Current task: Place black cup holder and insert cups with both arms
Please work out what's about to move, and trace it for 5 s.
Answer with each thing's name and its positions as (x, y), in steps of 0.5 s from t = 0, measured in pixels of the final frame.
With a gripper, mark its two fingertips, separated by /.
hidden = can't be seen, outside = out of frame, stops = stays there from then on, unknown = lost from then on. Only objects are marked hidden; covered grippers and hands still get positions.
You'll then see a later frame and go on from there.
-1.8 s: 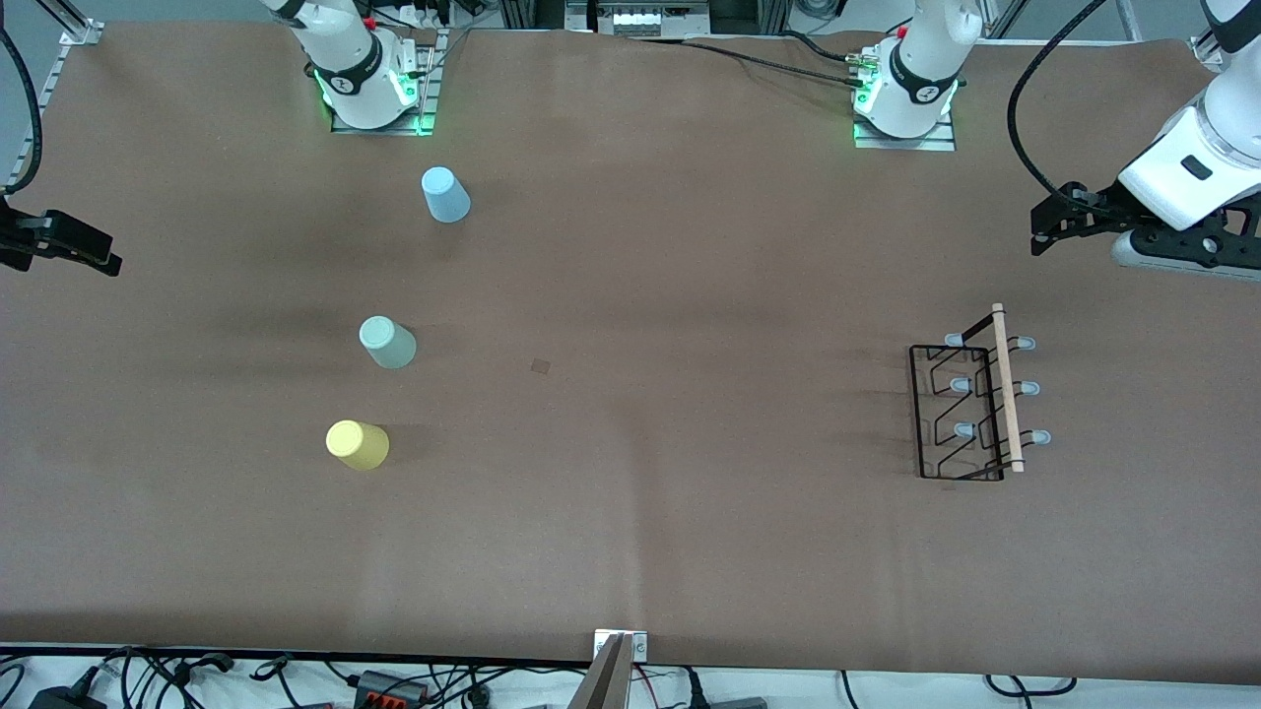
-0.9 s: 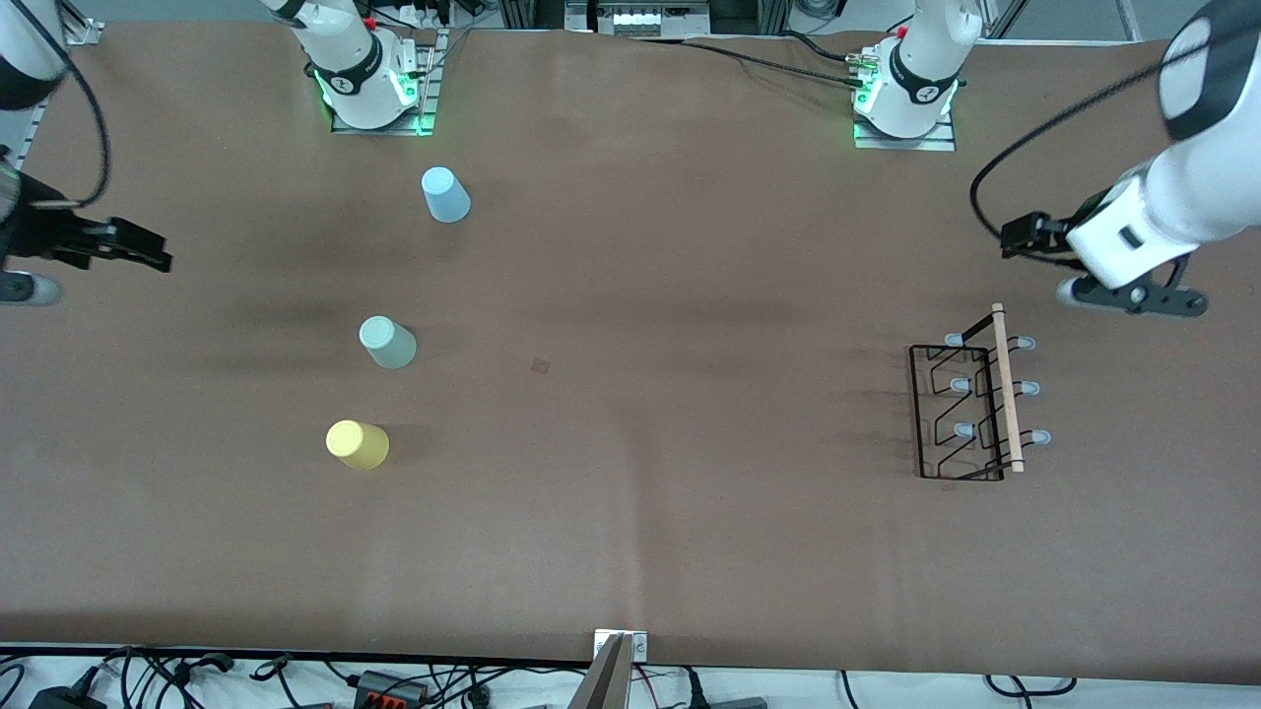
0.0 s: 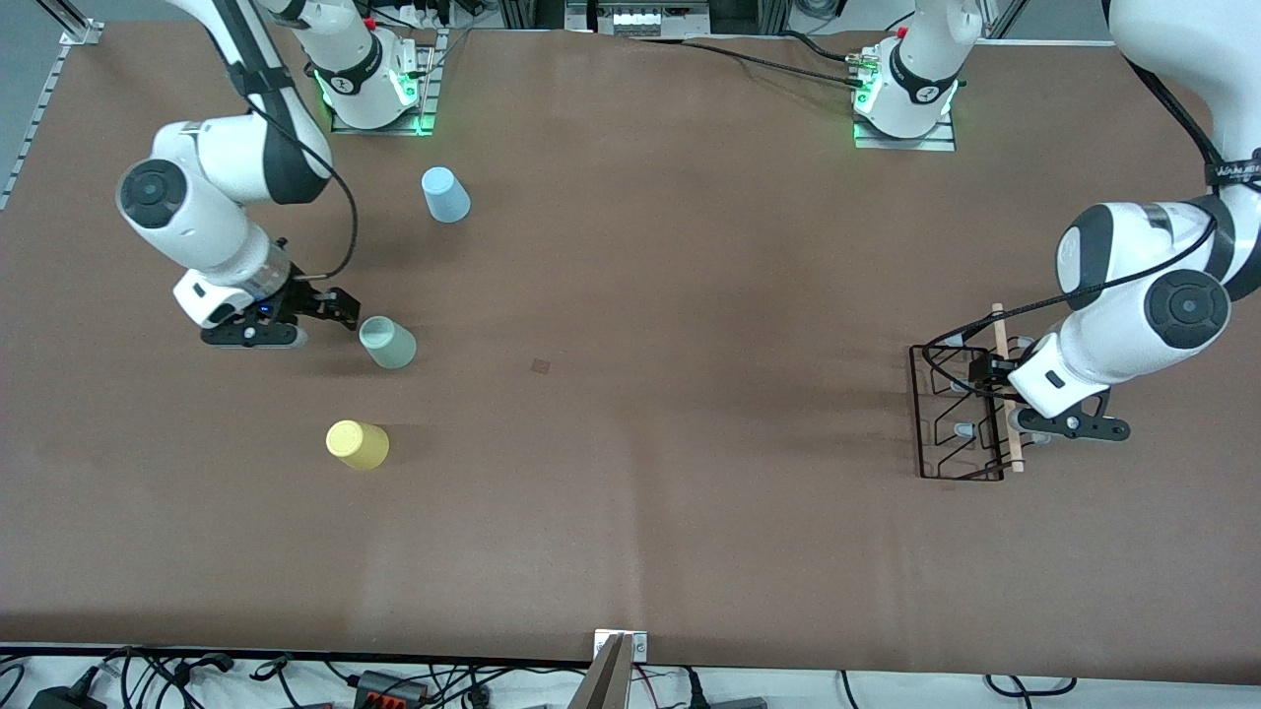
black wire cup holder with wooden handle: (973, 400) (973, 399) (969, 393) (895, 373) (754, 344) (662, 327) (646, 323) stops
pale green cup: (388, 343) (388, 343) (388, 343) (388, 343) (390, 343) (393, 343) (392, 345) (363, 318) (489, 253) (576, 246) (606, 250)
robot's left gripper: (979, 382)/(1041, 389) (996, 384)/(1019, 386) (1000, 382)/(1010, 384) (922, 355)/(932, 358) (748, 318)/(758, 319) (652, 305)/(662, 306) (638, 301)/(659, 304) (693, 317)/(757, 318) (883, 347)/(955, 341) (1013, 346)/(1086, 350) (1024, 321)/(1099, 326)
robot's right gripper: (297, 327)/(352, 327) (330, 344)/(382, 344) (331, 346)/(382, 346) (336, 350)/(387, 350) (362, 342)/(411, 343) (365, 338)/(413, 339) (370, 340)/(405, 341) (338, 317)/(376, 318) (462, 240)/(499, 254) (571, 226)/(602, 247) (590, 235)/(620, 255)

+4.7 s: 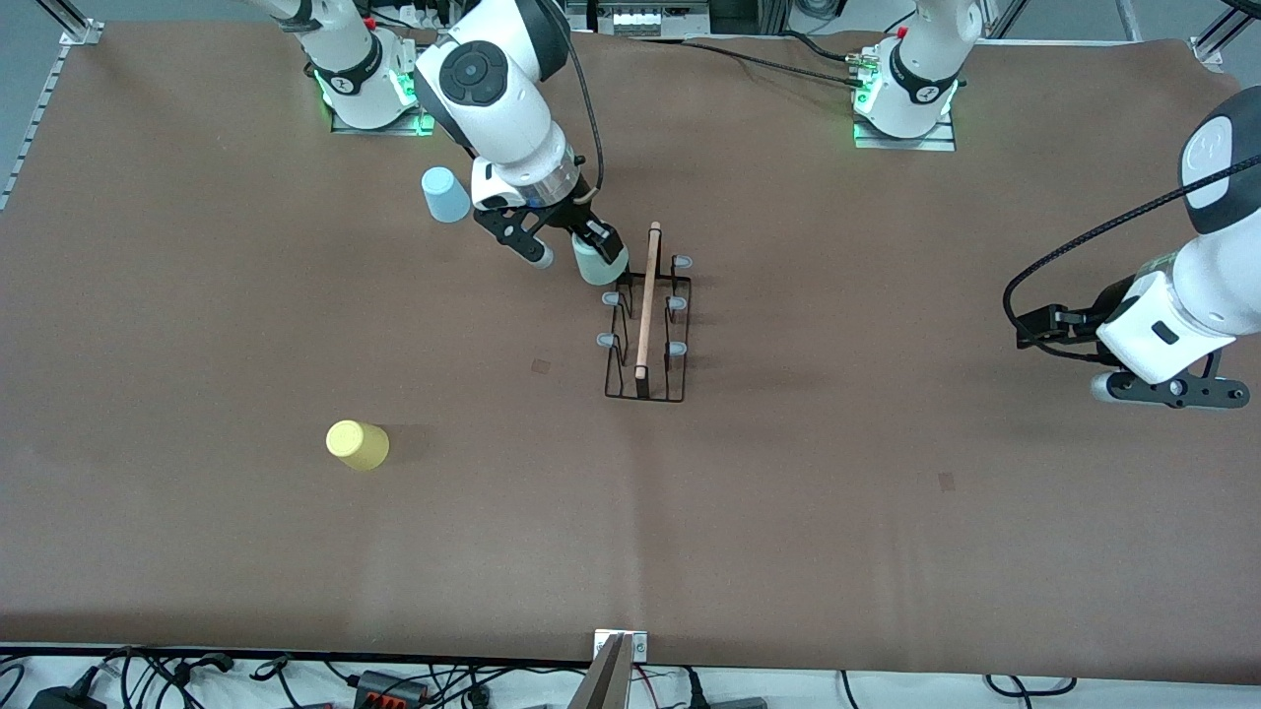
pale green cup: (599, 254) (609, 250) (619, 270) stops
yellow cup: (357, 445) (357, 445) (357, 445) (357, 445) (357, 445) (357, 445) (357, 445) (355, 447) (393, 423) (505, 359) (587, 334)
robot's left gripper: (1022, 341)/(1096, 346) (1024, 295)/(1099, 301) (1035, 266)/(1113, 270) (1035, 268)/(1113, 273) (1056, 267)/(1138, 273) (1064, 265)/(1148, 272) stops
robot's right gripper: (581, 238)/(610, 259) (592, 233)/(622, 253) (557, 248)/(603, 272) (336, 341)/(394, 345) (279, 408)/(338, 404) (293, 435)/(350, 431) (313, 442)/(368, 436) (327, 448)/(368, 443) (335, 432)/(376, 427) (511, 333)/(552, 340) (563, 321)/(602, 331)

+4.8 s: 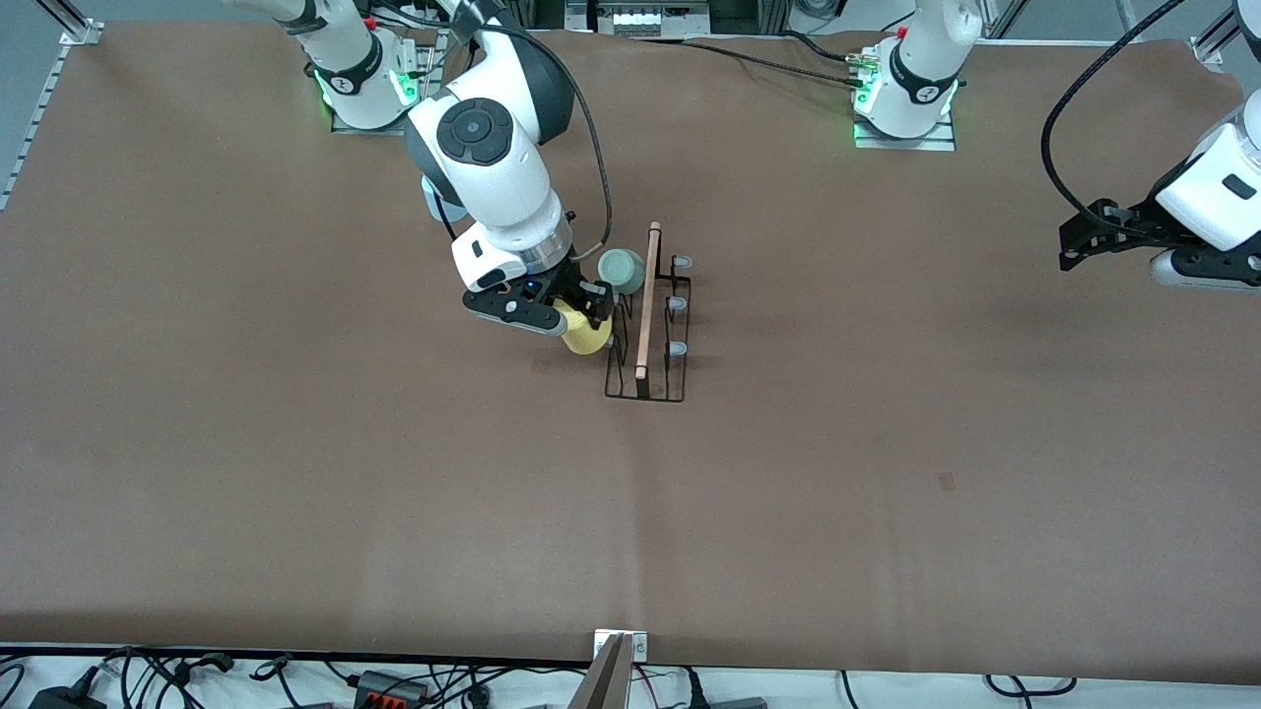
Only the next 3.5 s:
yellow cup: (581, 327) (597, 347) (603, 346) stops
robot's right gripper: (556, 315)/(596, 325) (573, 335)/(610, 345) (555, 337)/(609, 351) (239, 320)/(307, 329) (24, 240)/(105, 253) (51, 254)/(130, 265) stops

